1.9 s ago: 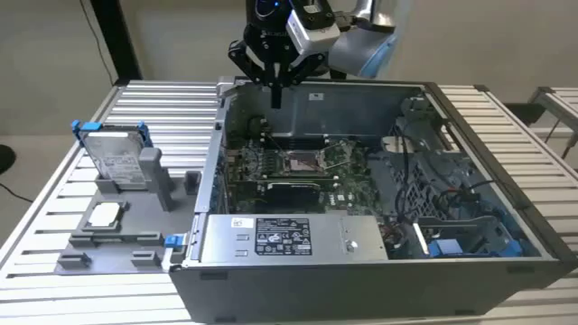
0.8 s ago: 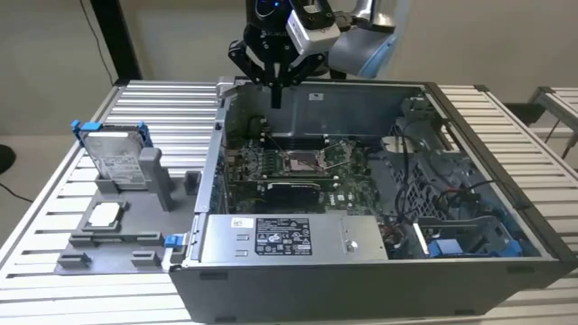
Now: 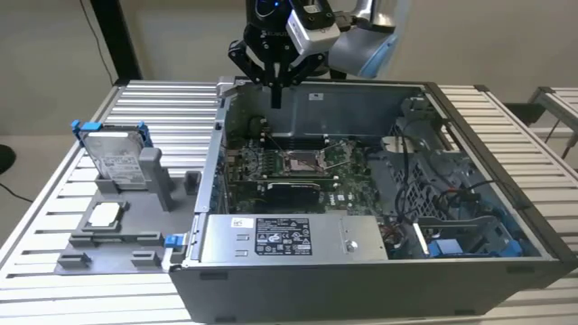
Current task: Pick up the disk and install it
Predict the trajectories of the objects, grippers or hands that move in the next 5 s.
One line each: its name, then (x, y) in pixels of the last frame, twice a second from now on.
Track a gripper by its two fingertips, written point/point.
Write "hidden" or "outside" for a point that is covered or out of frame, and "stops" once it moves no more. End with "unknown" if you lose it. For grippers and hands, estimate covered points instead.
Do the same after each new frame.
black robot gripper: (274, 107)/(278, 107) (274, 107)/(278, 107) (273, 107)/(277, 107) (268, 107)/(272, 107) (260, 107)/(264, 107) (250, 107)/(255, 107) (239, 107)/(244, 107) (227, 105)/(233, 105) (215, 103)/(220, 103) (202, 101)/(208, 101) (190, 100)/(195, 100)

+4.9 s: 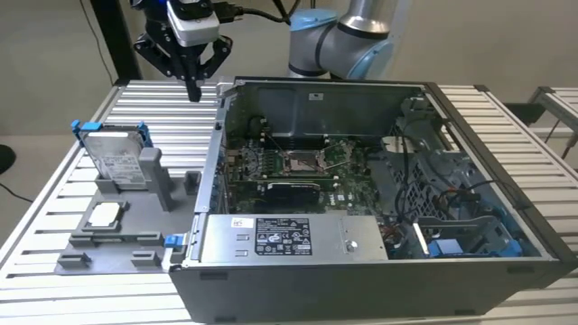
black robot gripper: (192, 100)/(198, 100) (179, 99)/(184, 99) (165, 97)/(171, 97) (152, 96)/(157, 96) (137, 96)/(143, 96) (123, 96)/(128, 96) (109, 96)/(115, 96) (96, 96)/(102, 96) (86, 96)/(91, 96) (77, 97)/(82, 97) (74, 97)/(79, 97)

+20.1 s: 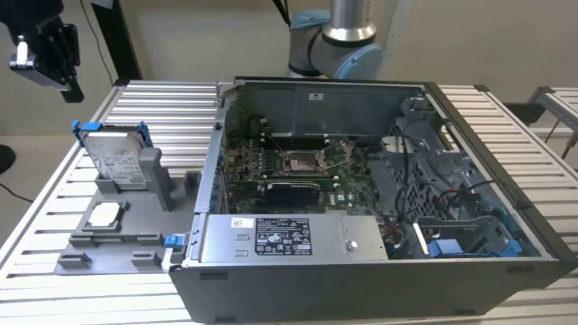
black robot gripper: (74, 102)/(77, 99) (73, 102)/(76, 99) (72, 103)/(76, 99) (72, 105)/(77, 98) (71, 107)/(79, 97) (71, 109)/(80, 97) (72, 110)/(82, 98) (74, 112)/(84, 99) (76, 113)/(85, 101) (78, 118)/(88, 105) (80, 123)/(90, 110)

